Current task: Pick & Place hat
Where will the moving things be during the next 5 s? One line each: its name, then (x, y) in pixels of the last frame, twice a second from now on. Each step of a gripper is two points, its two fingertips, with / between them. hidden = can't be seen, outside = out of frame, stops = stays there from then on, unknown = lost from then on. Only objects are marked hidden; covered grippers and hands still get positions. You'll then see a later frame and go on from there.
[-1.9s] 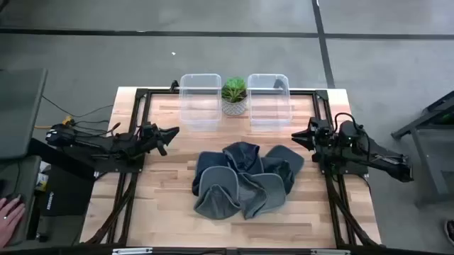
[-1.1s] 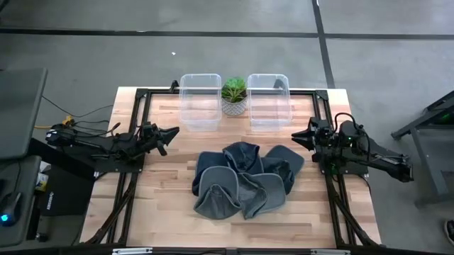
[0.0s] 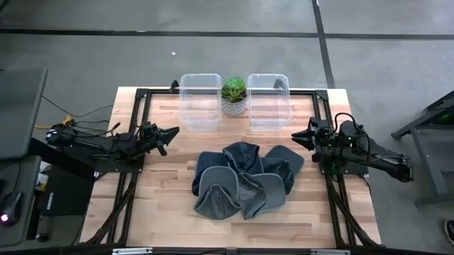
robot's left gripper: (179, 130)/(179, 130) (179, 130)/(179, 130) (179, 130)/(179, 130) (180, 131)/(180, 131) (180, 132)/(180, 132) (179, 129)/(181, 133) (188, 142)/(190, 152) (197, 164)/(200, 173) (203, 169)/(209, 173) (208, 173)/(214, 178) (212, 181)/(218, 186)

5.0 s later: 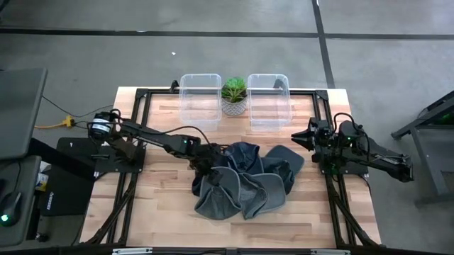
robot's left gripper: (212, 181)/(218, 186) (210, 182)/(216, 186) (213, 184)/(213, 184) (214, 182)/(214, 182) (214, 177)/(214, 177) (216, 174)/(216, 174) (218, 178)/(221, 182) (217, 185)/(222, 193) (217, 189)/(222, 197) (215, 185)/(219, 194) (216, 191)/(216, 191)

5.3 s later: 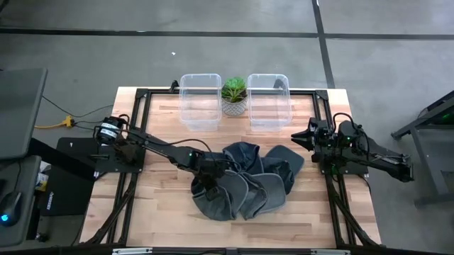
gray baseball cap: (221, 196) (226, 186) (229, 164) (220, 114) (208, 85) (201, 70) (200, 71) (201, 80) (201, 84) stops
robot's left gripper: (216, 191)/(216, 191) (217, 189)/(217, 189) (218, 163)/(218, 163) (212, 113)/(212, 113) (199, 84)/(199, 84) (192, 68)/(192, 68) (197, 72)/(197, 72) (197, 81)/(197, 81) (194, 83)/(194, 83) (194, 86)/(195, 86) (192, 82)/(197, 86)

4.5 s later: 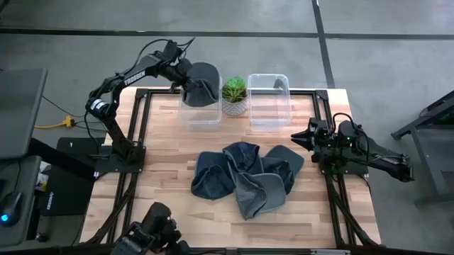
robot's left gripper: (194, 86)/(195, 86) (192, 82)/(197, 86) (187, 68)/(193, 73) (190, 68)/(191, 69) (189, 62)/(194, 66) (201, 77)/(205, 83) (220, 112)/(223, 119) (234, 140)/(238, 147) (235, 161)/(241, 167) (234, 170)/(238, 174) (236, 177)/(240, 181)
robot's right gripper: (291, 139)/(291, 136) (291, 139)/(291, 136) (291, 139)/(291, 136) (291, 139)/(291, 136) (291, 139)/(291, 136) (291, 139)/(291, 136) (291, 139)/(291, 136) (291, 139)/(291, 136) (292, 145)/(291, 143) (291, 149)/(291, 146) (293, 156)/(292, 154)

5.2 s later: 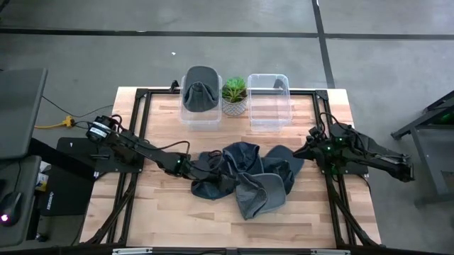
robot's left gripper: (236, 179)/(240, 184) (235, 184)/(238, 190) (233, 185)/(236, 192) (233, 185)/(236, 192) (230, 188)/(233, 195) (230, 189)/(233, 196) (231, 186)/(234, 193) stops
robot's right gripper: (293, 156)/(292, 155) (302, 150)/(303, 148) (297, 154)/(298, 153) (279, 172)/(280, 170) (289, 187)/(291, 185) (292, 196)/(295, 194) (283, 207)/(289, 203) (275, 207)/(282, 204) (276, 201)/(283, 199) (271, 198)/(277, 196) (272, 199)/(273, 199)

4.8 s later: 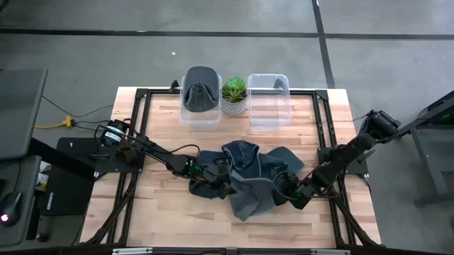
gray baseball cap: (253, 196) (253, 202) (257, 207) (260, 207) (256, 200) (252, 195) (248, 190) stops
blue denim cap: (211, 175) (209, 176) (207, 176) (207, 176) (207, 176) (207, 176) (206, 176) (203, 174) (201, 171) stops
robot's left gripper: (232, 186)/(236, 192) (232, 192)/(236, 197) (238, 185)/(242, 190) (240, 184)/(241, 192) (245, 175)/(243, 186) (238, 178)/(234, 189) (238, 175)/(232, 189) (237, 168)/(232, 182) (234, 166)/(231, 176) (232, 178)/(232, 178) (231, 180)/(231, 180)
robot's right gripper: (273, 198)/(274, 198) (273, 205)/(273, 205) (284, 203)/(284, 203) (283, 200)/(283, 200) (277, 192)/(277, 192) (274, 187)/(274, 187) (271, 185)/(271, 185) (265, 182)/(265, 182) (265, 184)/(265, 184) (265, 185)/(265, 185) (267, 187)/(269, 184)

